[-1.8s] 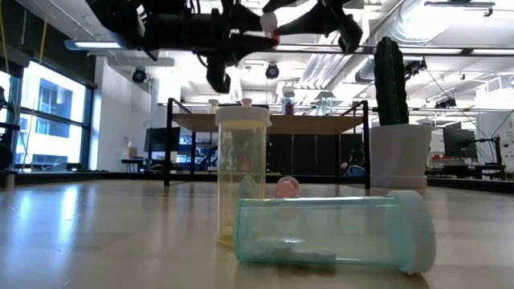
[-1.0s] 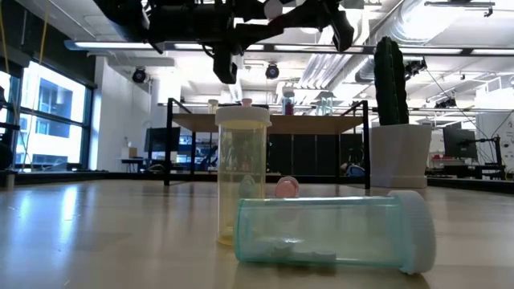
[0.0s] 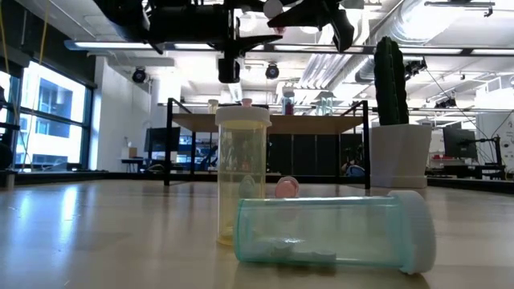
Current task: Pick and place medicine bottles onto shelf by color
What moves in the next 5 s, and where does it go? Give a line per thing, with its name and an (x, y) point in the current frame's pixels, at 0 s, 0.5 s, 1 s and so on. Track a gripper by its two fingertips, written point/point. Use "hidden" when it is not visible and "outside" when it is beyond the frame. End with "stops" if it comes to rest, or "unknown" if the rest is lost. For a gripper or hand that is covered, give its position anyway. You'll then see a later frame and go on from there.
pink pill bottle with white cap: (275, 16) (276, 15) (277, 14) hidden (267, 8) (267, 9) (268, 10) (268, 10) (267, 15) (255, 24) (234, 31)
robot's left gripper: (282, 37)/(283, 14) (276, 41)/(275, 20) (273, 43)/(272, 27) (277, 33)/(272, 17) (278, 37)/(274, 20) (278, 26)/(274, 8) (278, 23)/(275, 12) (277, 21)/(276, 14) (277, 24)/(275, 18) (264, 41)/(263, 35) (238, 43)/(237, 39)
robot's right gripper: (267, 23)/(263, 12) (266, 20)/(263, 12) outside outside outside outside/(259, 5) outside/(259, 5) outside/(259, 5) outside/(260, 10) (258, 17)/(267, 28) (259, 8)/(267, 18)

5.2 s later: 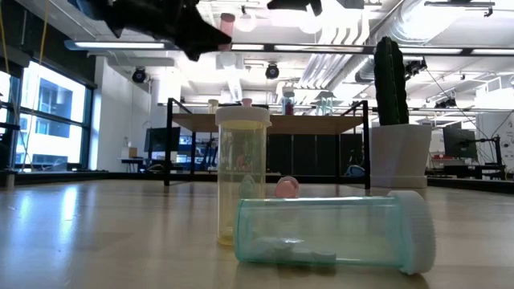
pink pill bottle with white cap: (226, 32) (219, 52) (220, 62) (224, 52) (226, 45) (227, 44) (228, 43) (234, 36) (252, 19) (246, 55) (248, 78)
robot's left gripper: (231, 45)/(231, 41) (225, 65)/(225, 61) (225, 75)/(226, 71) (230, 65)/(230, 62) (233, 56)/(233, 52) (233, 56)/(234, 51) (233, 56)/(234, 51) (232, 56)/(233, 47) (215, 19)/(215, 8) (202, 16)/(202, 5) (201, 23)/(201, 13)
robot's right gripper: outside/(266, 7) outside (226, 25)/(231, 35) (222, 29)/(226, 39) (221, 26)/(225, 37) (220, 26)/(224, 34) (221, 27)/(223, 34) (230, 19)/(232, 25) (250, 4)/(254, 10) (240, 47)/(244, 51) (238, 72)/(243, 77)

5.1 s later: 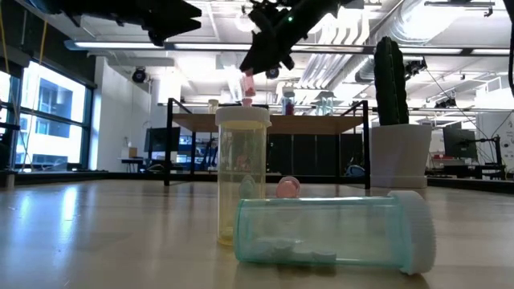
pink pill bottle with white cap: (248, 82) (270, 74) (266, 56) (250, 68) (244, 91) (246, 100) stops
robot's left gripper: (201, 24)/(202, 14) (200, 26)/(202, 16) (199, 29)/(202, 20) (199, 29)/(202, 20) (199, 29)/(202, 20) (199, 28)/(202, 20) (199, 29)/(202, 20) (199, 28)/(202, 20) (199, 30)/(201, 21) (197, 40)/(200, 33) (192, 59)/(192, 51)
robot's right gripper: (241, 70)/(245, 74) (261, 56)/(263, 61) (275, 39)/(277, 46) (245, 52)/(249, 56) (235, 80)/(240, 83) (239, 93)/(244, 95) (241, 95)/(246, 97) (240, 96)/(246, 98) (240, 89)/(248, 91) (240, 63)/(248, 68) (253, 59)/(261, 66)

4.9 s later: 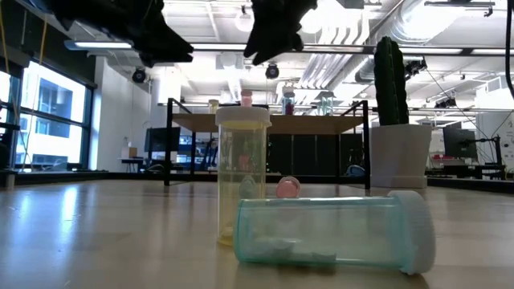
robot's left gripper: (192, 58)/(193, 51) (190, 57)/(187, 47) (182, 56)/(175, 43) (183, 38)/(175, 21) (188, 34)/(183, 16) (189, 36)/(185, 17) (192, 29)/(189, 11) stops
robot's right gripper: (246, 57)/(253, 64) (286, 57)/(295, 63) (351, 36)/(360, 44) outside/(465, 1) outside outside outside outside outside outside outside

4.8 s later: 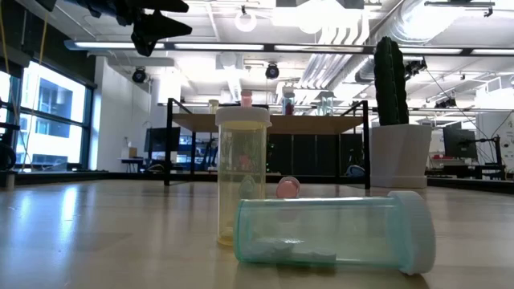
yellow pill bottle with white cap: hidden hidden hidden hidden (322, 71) (259, 58) (246, 53) (215, 65) (192, 67) stops
robot's left gripper: (192, 30)/(189, 11) (192, 30)/(189, 11) (190, 34)/(188, 16) (175, 53)/(166, 36) (175, 54)/(164, 39) (187, 55)/(181, 45) (195, 67)/(190, 51) (185, 68)/(178, 48) (187, 61)/(177, 40) (200, 68)/(191, 48) (203, 68)/(194, 48)
robot's right gripper: outside outside outside (450, 115)/(450, 127) (278, 76)/(282, 89) (235, 54)/(239, 64) (242, 53)/(245, 61) (203, 67)/(206, 78) (183, 75)/(186, 84) (183, 78)/(187, 87) (178, 72)/(181, 80)

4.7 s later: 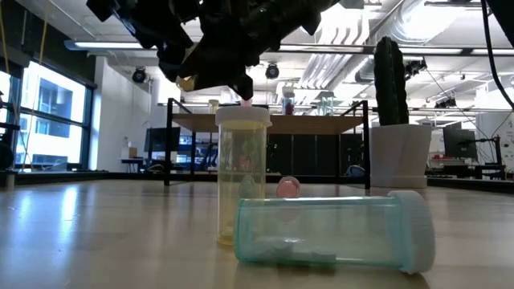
yellow pill bottle with white cap: (190, 67) (189, 66) (188, 65) (191, 67) (195, 70) (200, 75) (208, 82) (206, 86) (205, 90) (207, 100) (207, 103)
robot's left gripper: (202, 69)/(193, 49) (204, 67)/(195, 47) (202, 64)/(196, 50) (202, 63)/(196, 52) (206, 68)/(202, 58) (210, 71)/(207, 62) (214, 77)/(214, 71) (212, 62)/(215, 60) (206, 82)/(210, 81) (207, 97)/(211, 96) (208, 98)/(212, 97)
robot's right gripper: (182, 76)/(185, 84) (178, 72)/(181, 80) (178, 72)/(182, 81) (179, 74)/(183, 84) (194, 57)/(201, 77) (202, 51)/(209, 71) (206, 27)/(211, 51) outside/(227, 21) (229, 4)/(233, 24) stops

